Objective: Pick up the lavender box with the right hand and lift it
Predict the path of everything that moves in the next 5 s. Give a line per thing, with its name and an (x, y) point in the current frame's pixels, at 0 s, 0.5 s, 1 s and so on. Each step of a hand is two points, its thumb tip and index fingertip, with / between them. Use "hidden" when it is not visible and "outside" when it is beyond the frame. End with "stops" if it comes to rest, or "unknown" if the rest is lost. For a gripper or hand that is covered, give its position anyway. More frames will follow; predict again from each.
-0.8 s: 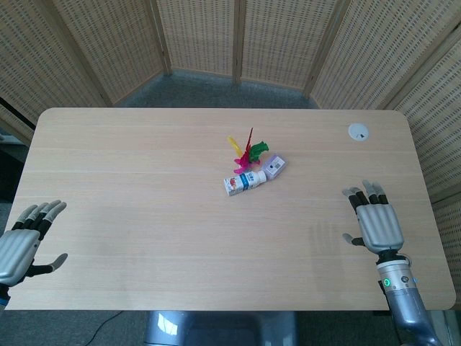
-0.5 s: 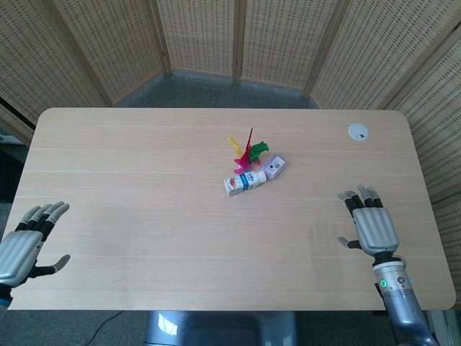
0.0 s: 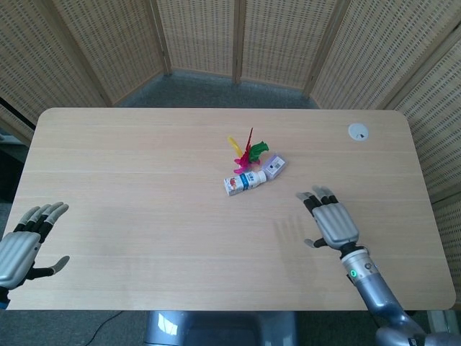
lavender box: (274, 166) (274, 166) (274, 166) (274, 164) (282, 174) (303, 190) stops
left robot hand: (68, 257)/(68, 206) (68, 255)/(67, 205) (67, 253)/(65, 203) (61, 255)/(58, 205) (67, 254)/(66, 204) (72, 255)/(72, 205) (64, 258)/(62, 208) (61, 257)/(58, 207) (58, 258)/(54, 208) stops
right robot hand: (305, 241)/(297, 194) (277, 220)/(271, 181) (260, 201)/(259, 167) (264, 197)/(262, 164) (275, 208)/(272, 175) (308, 231)/(311, 197) (302, 213)/(306, 180) (296, 205)/(299, 172) (301, 206)/(298, 171) stops

